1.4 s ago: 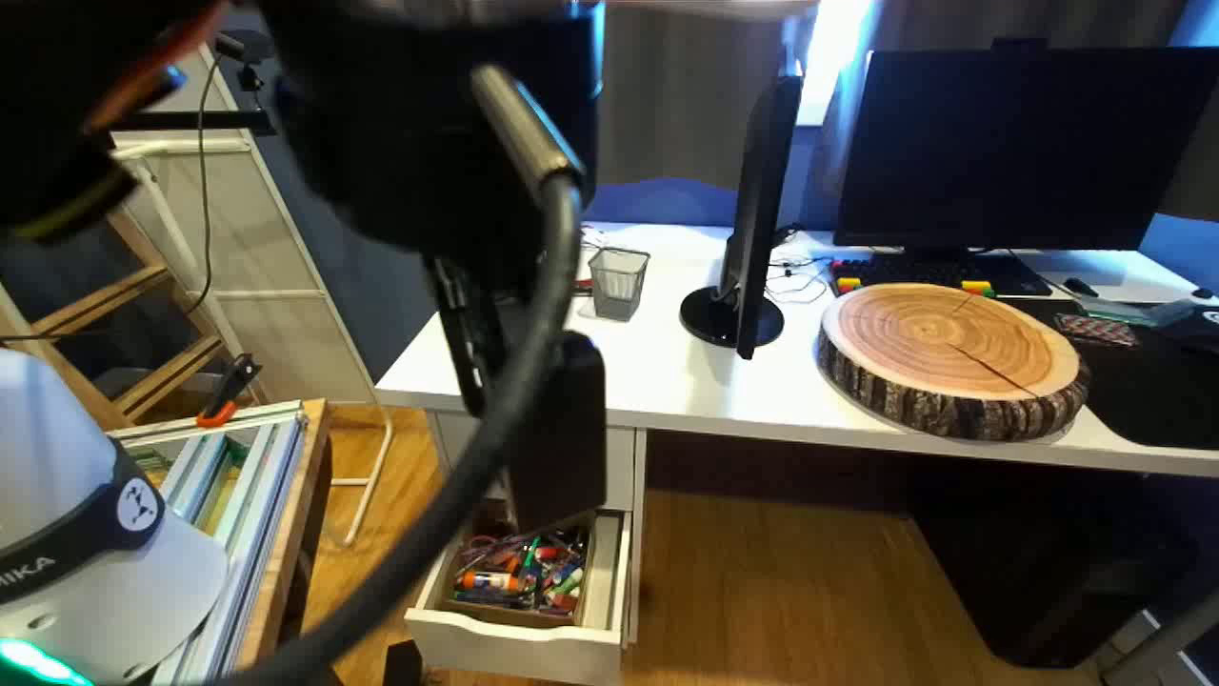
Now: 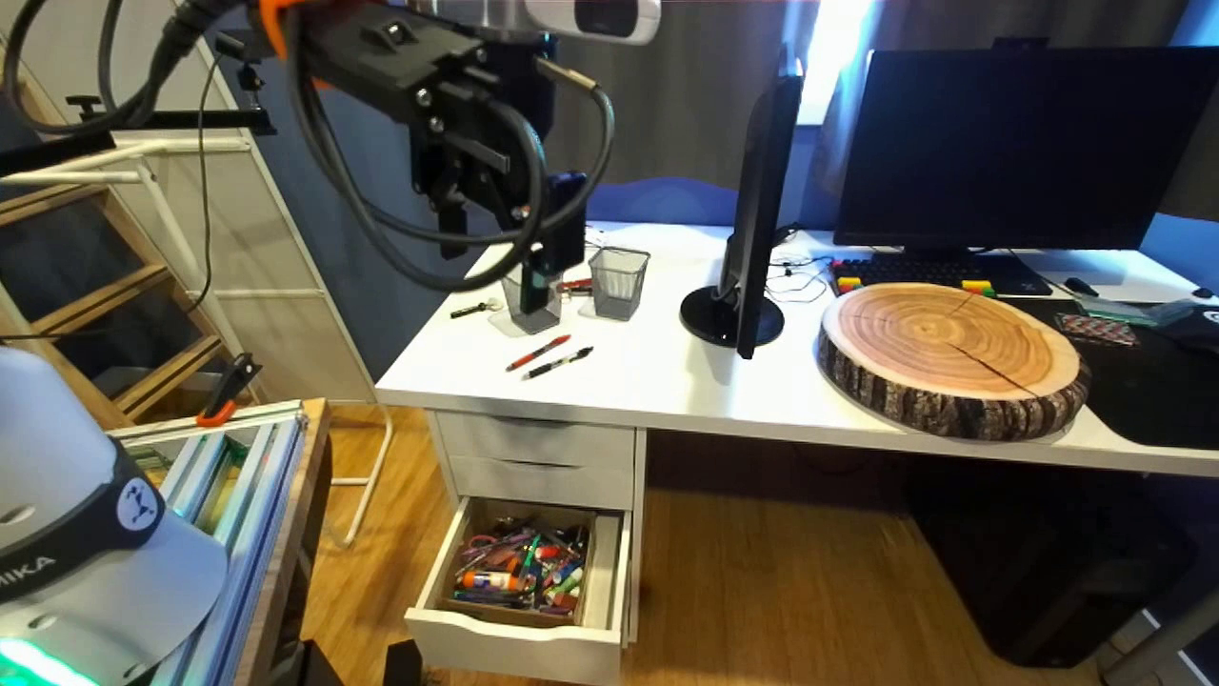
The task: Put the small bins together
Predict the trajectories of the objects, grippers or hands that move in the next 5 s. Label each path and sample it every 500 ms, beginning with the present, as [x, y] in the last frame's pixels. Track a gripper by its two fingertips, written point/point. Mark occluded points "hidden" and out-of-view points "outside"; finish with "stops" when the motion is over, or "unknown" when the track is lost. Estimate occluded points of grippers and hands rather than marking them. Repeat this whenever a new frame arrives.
gripper: [527, 307]/[456, 258] [472, 249]/[397, 225] [472, 248]/[396, 233] [477, 248]/[404, 233] [499, 226]/[433, 216] [544, 242]/[493, 231] [554, 259]/[514, 243] [566, 274]/[526, 258] [569, 288]/[537, 275] [561, 292]/[550, 287] [566, 283]/[563, 282]

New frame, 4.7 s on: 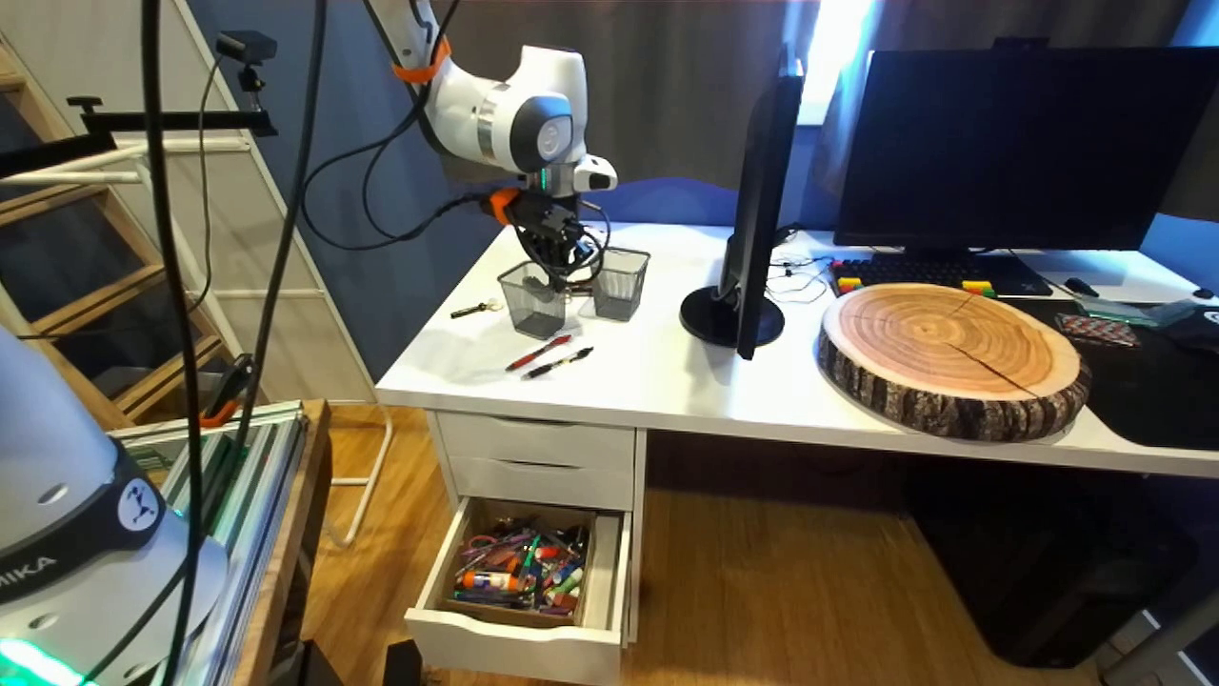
gray mesh bin: [533, 299] [534, 264] [542, 224] [569, 200] [594, 209] [611, 218] [608, 231] [602, 242] [596, 253] [598, 262] [600, 270]
gripper: [560, 289]/[557, 288] [565, 269]/[562, 268] [574, 199]/[570, 198] [607, 173]/[604, 173] [629, 197]/[625, 196] [644, 203]/[641, 203] [640, 216]/[637, 216] [635, 229]/[632, 228] [627, 238]/[624, 237] [628, 238]/[609, 233] [636, 208]/[593, 198]

